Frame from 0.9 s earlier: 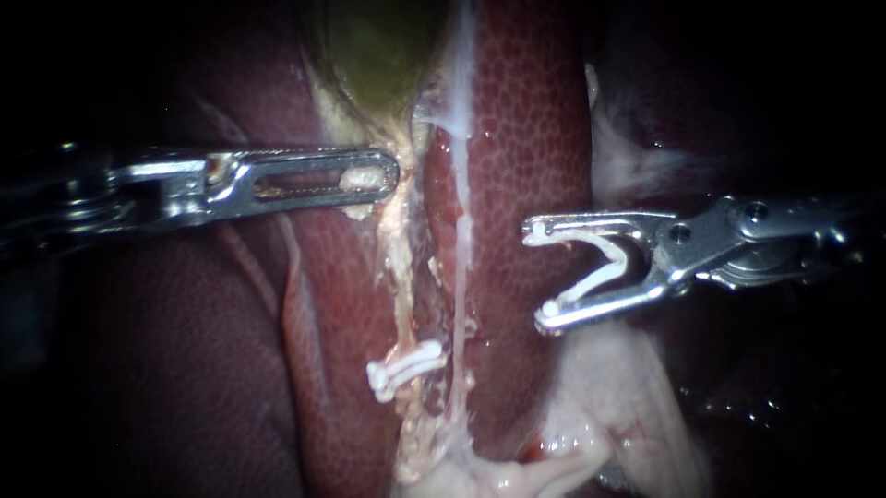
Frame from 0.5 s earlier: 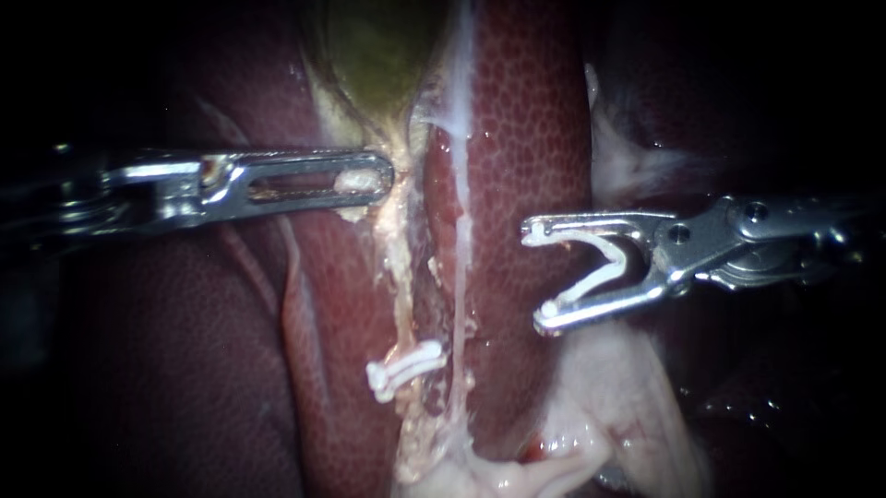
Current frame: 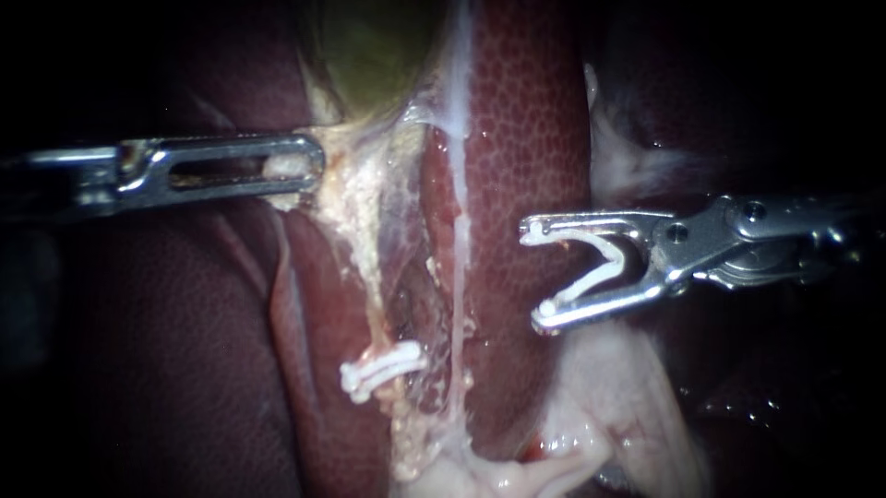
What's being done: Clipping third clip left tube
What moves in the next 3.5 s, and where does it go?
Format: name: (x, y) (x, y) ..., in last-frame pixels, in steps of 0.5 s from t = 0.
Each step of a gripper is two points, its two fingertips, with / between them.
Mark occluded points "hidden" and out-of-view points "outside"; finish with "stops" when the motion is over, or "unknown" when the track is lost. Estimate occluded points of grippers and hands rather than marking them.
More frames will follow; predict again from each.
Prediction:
white surgical clip: (580, 263) (579, 263) (498, 278) (417, 294) (361, 313) (338, 315) (341, 300) (342, 300)
yellowish tissue tube with white clips: (372, 285) (349, 279) (345, 280) (341, 282) (336, 284) (343, 285) (349, 284) (353, 285)
left gripper: (324, 159)/(318, 170) (291, 141)/(287, 154) (292, 143)/(288, 155) (294, 145)/(290, 157) (296, 147)/(292, 158) (302, 148)/(298, 159) stops
right gripper: (521, 228)/(533, 324) (519, 228)/(532, 324) (444, 242)/(454, 334) (369, 256)/(377, 345) (316, 275)/(324, 362) (291, 288)/(302, 364) (291, 273)/(305, 344) (289, 303)/(295, 325)

